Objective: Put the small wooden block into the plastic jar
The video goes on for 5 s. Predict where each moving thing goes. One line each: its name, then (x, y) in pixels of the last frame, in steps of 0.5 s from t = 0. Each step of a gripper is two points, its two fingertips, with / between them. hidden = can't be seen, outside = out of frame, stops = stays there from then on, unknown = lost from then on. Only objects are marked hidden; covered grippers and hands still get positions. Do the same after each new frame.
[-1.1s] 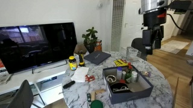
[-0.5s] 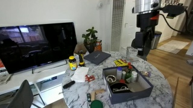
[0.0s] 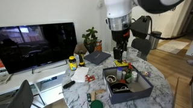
small wooden block: (100, 91) (100, 91) (100, 91) (100, 91) (100, 91) (100, 91) (97, 88) (91, 78) (98, 66) (108, 53) (116, 48)
gripper: (122, 51)/(118, 61) (112, 54)/(109, 65) (105, 62)/(106, 73) (100, 78)/(103, 88) (97, 79)/(100, 89) (100, 85)/(102, 93) (101, 91)/(102, 94) (92, 80)/(92, 83) (94, 67)/(94, 70) (107, 52)/(106, 54) (122, 48)/(121, 49)

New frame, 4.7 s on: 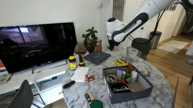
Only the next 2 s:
small wooden block: (111, 49) (118, 47) (124, 46) (127, 46) (131, 47)
gripper: (113, 49)/(112, 51) (122, 48)/(121, 49) (128, 43)/(126, 44) (135, 45)/(133, 46) (137, 45)/(133, 47)

